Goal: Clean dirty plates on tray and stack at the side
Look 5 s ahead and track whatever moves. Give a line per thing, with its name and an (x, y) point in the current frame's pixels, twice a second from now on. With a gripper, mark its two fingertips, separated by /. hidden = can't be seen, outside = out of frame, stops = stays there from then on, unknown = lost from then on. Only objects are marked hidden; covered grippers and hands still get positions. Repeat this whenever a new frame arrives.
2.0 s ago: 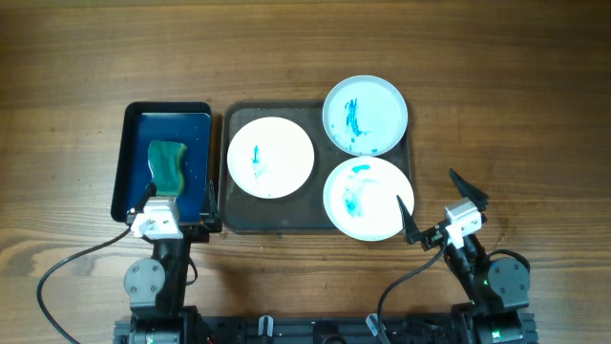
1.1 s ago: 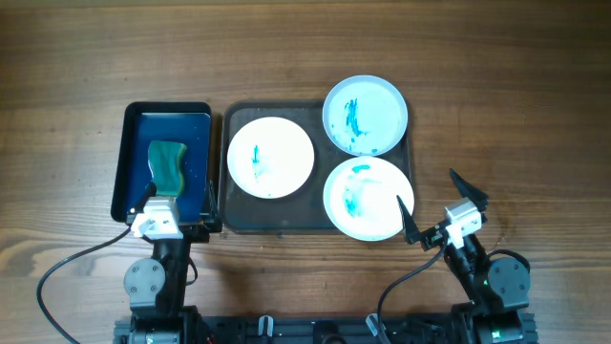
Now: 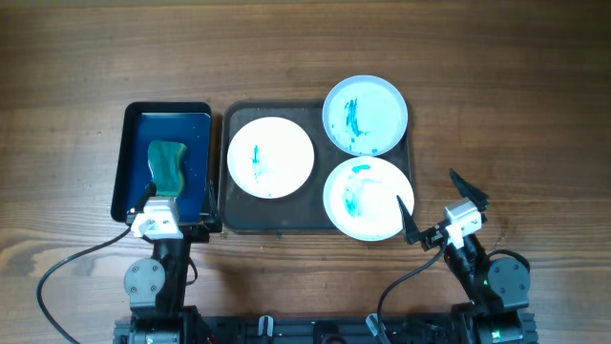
green sponge: (167, 168) (167, 168) (167, 168) (167, 168) (167, 168) (167, 168) (167, 168) (167, 168) (167, 169) (167, 171) (181, 168)
robot's left gripper: (155, 183)/(206, 182) (155, 183)/(206, 182) (155, 183)/(206, 182) (156, 185)/(206, 182) (144, 141)/(197, 132) (182, 135)/(226, 121) (150, 147)/(200, 131) (148, 154)/(197, 138) (143, 161)/(189, 145) (156, 180)/(178, 171) (165, 170)/(165, 170)
robot's right gripper: (399, 195)/(448, 171) (399, 195)/(448, 171) (399, 195)/(449, 170) (394, 190)/(442, 160) (374, 105)/(414, 77) (355, 103)/(394, 88) (305, 148)/(331, 140) (307, 154)/(317, 152) (311, 152)/(311, 152) stops

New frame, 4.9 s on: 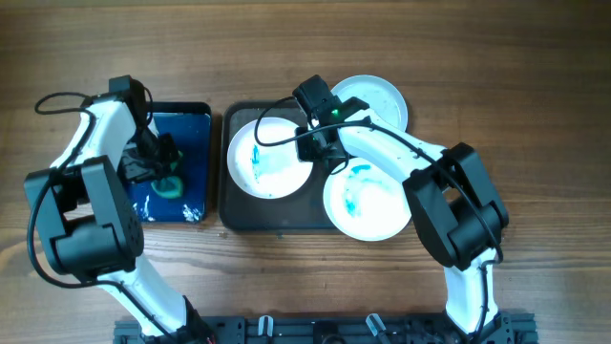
green sponge: (169, 174) (229, 144) (261, 158) (263, 162) (268, 164) (272, 163) (270, 157) (268, 159) (255, 144) (213, 118) (181, 116)
white plate: (270, 158) (269, 158) (273, 156) (268, 156) (269, 159) (275, 157) (280, 151) (273, 153) (271, 156) (278, 161) (284, 166)
robot's left gripper: (167, 177)/(167, 177) (219, 139)/(219, 139) (265, 163)/(265, 163) (274, 158)/(275, 158) (271, 167)/(271, 167) (237, 168)/(237, 168) (271, 156)/(271, 156) (270, 169)/(270, 169) (246, 160)/(246, 160) (184, 115)/(184, 114) (176, 119)/(176, 119)
robot's right gripper: (310, 152)/(310, 152) (309, 152)/(309, 152) (313, 150)/(314, 150) (312, 150)/(312, 150) (310, 152)/(310, 152) (307, 153)/(307, 153) (318, 147)/(318, 147) (311, 152)/(311, 152) (308, 152)/(309, 152) (310, 158)/(310, 158) (329, 130)/(329, 130)

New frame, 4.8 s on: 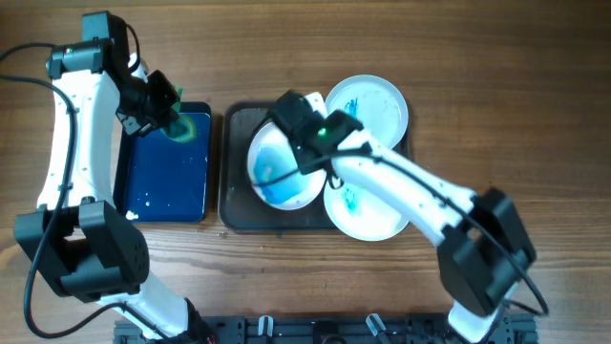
green sponge: (179, 117) (186, 116) (193, 116) (227, 110) (240, 112) (239, 112) (238, 114) (237, 116) (236, 119) (237, 125) (243, 139)
white plate: (286, 165) (281, 167) (275, 170) (376, 112) (470, 140) (462, 147) stops
white plate: (368, 199) (368, 199) (368, 199) (368, 199) (368, 199) (368, 199) (366, 203) (365, 206) (347, 203) (305, 191) (273, 180)
robot's left gripper: (176, 119)/(176, 118) (176, 119)/(176, 119) (182, 118)/(182, 118) (232, 110)/(232, 110) (236, 111)/(236, 111) (236, 111)/(236, 110) (236, 112)/(236, 112) (233, 116)/(233, 116) (232, 116)/(233, 115) (233, 119)/(233, 119) (242, 147)/(243, 147)
robot's right gripper: (325, 145)/(325, 145) (310, 118)/(311, 118) (299, 135)/(299, 135) (467, 100)/(467, 101) (507, 163)/(508, 164) (458, 155)/(471, 164) (407, 210)/(420, 213) (410, 211)/(413, 212) (372, 196)/(372, 197) (313, 178)/(325, 179) (313, 173)/(313, 173)

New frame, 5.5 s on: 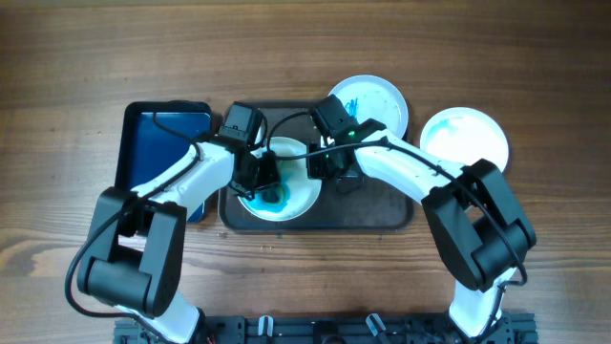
green sponge: (272, 186) (255, 185) (254, 169) (249, 176) (251, 178) (261, 159) (214, 140) (214, 140) (217, 140) (222, 140) (222, 140)
white plate: (278, 179) (270, 178) (271, 179) (270, 180) (270, 180) (274, 177) (282, 170) (298, 138) (335, 129) (428, 129) (467, 144)
robot's left gripper: (274, 185)/(274, 185) (246, 185)/(246, 185) (254, 168)/(254, 168) (272, 177)/(272, 177) (251, 189)/(252, 189) (259, 160)/(259, 160) (211, 138)/(211, 137) (211, 137)/(211, 137) (211, 137)/(211, 137) (220, 136)/(220, 136) (220, 135)/(220, 135)
robot's right gripper: (317, 171)/(317, 171) (311, 173)/(311, 173) (312, 173)/(312, 173) (310, 174)/(311, 174) (310, 174)/(311, 174) (313, 171)/(313, 171) (325, 167)/(325, 167) (325, 131)/(325, 131) (334, 140)/(334, 140) (519, 136)/(519, 136) (487, 145)/(509, 159)

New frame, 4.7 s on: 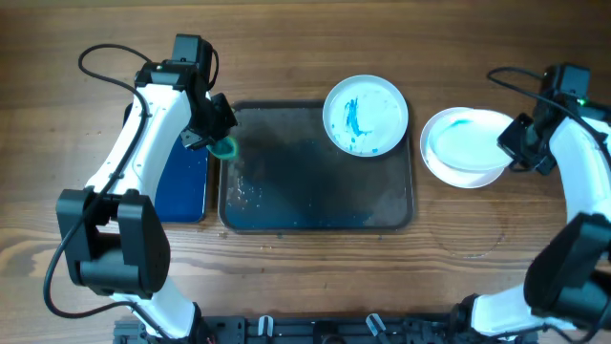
green sponge: (222, 140) (222, 140) (222, 141) (222, 141) (246, 142) (267, 141) (295, 167) (300, 168) (307, 167) (315, 166) (307, 159)
pale blue plate: (365, 116) (365, 116) (368, 121) (348, 163) (345, 170) (327, 169) (305, 167) (305, 163) (303, 162) (302, 161) (310, 153)
robot's left gripper: (220, 136)/(220, 136) (220, 135)/(221, 135) (220, 138)/(220, 138) (220, 138)/(220, 138) (240, 140)/(241, 140) (266, 134)/(266, 134) (292, 169)/(293, 169) (296, 168)/(296, 168) (293, 175)/(294, 175) (276, 163)/(276, 163) (307, 161)/(307, 161)
robot's right gripper: (518, 156)/(519, 156) (431, 106)/(451, 113) (390, 142)/(398, 144) (318, 193)/(327, 190) (388, 166)/(403, 167) (367, 173)/(368, 173) (346, 171)/(346, 171) (346, 169)/(346, 169) stops

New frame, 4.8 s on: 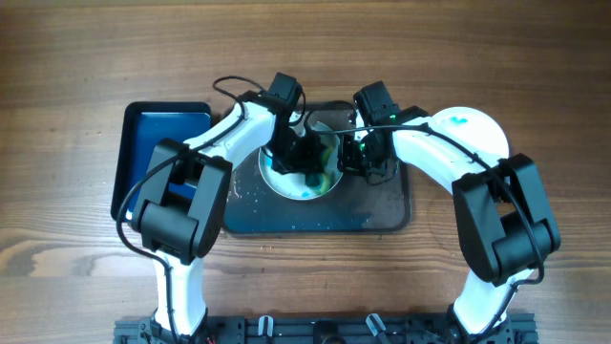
green sponge: (320, 165) (287, 149) (254, 133) (241, 127) (241, 127) (236, 128) (211, 132) (187, 148) (167, 166) stops
pale blue plate: (301, 161) (323, 143) (346, 125) (355, 122) (380, 128) (477, 125) (469, 140) (465, 145) stops
robot's left gripper: (320, 171)/(320, 171) (251, 142)/(252, 142) (236, 125)/(236, 125) (237, 123)/(238, 122) (238, 122)/(238, 121) (237, 123)/(238, 123) (237, 125)/(237, 125) (157, 144)/(158, 144) (138, 161)/(181, 143) (144, 160)/(184, 139) (144, 160)/(184, 138)
robot's right gripper: (342, 169)/(342, 169) (342, 168)/(343, 168) (382, 142)/(382, 141) (380, 107)/(380, 107) (389, 124)/(389, 124) (539, 146)/(539, 146) (486, 152)/(502, 161) (445, 107)/(468, 115) (431, 107)/(481, 119) (476, 113)/(525, 138) (444, 159)/(494, 155)

